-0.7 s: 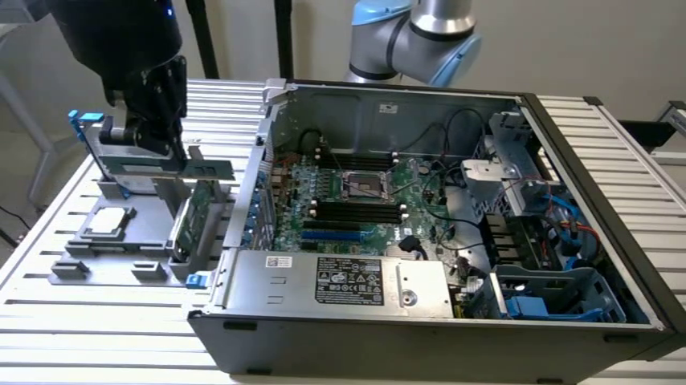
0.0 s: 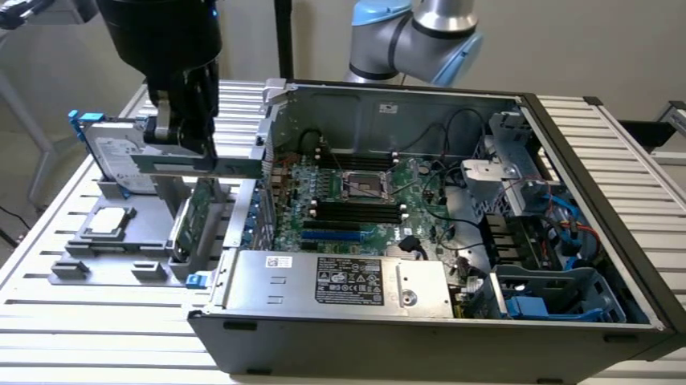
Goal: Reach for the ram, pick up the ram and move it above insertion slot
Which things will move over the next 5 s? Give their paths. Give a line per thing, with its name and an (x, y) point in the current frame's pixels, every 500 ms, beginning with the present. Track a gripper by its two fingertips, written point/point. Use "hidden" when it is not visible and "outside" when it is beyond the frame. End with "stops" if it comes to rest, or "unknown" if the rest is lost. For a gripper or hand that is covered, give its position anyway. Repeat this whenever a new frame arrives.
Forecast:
green RAM stick: (198, 167) (220, 165) (241, 164) (261, 161) (280, 159) (300, 156) (313, 152) (321, 148) (330, 144) (338, 140) (348, 140)
gripper: (209, 163)/(208, 165) (231, 162)/(230, 165) (253, 161)/(253, 163) (275, 160)/(275, 162) (295, 158)/(295, 160) (313, 155)/(313, 157) (324, 151)/(324, 153) (333, 146)/(333, 148) (340, 141)/(340, 143) (348, 138)/(348, 139) (358, 136)/(359, 138)

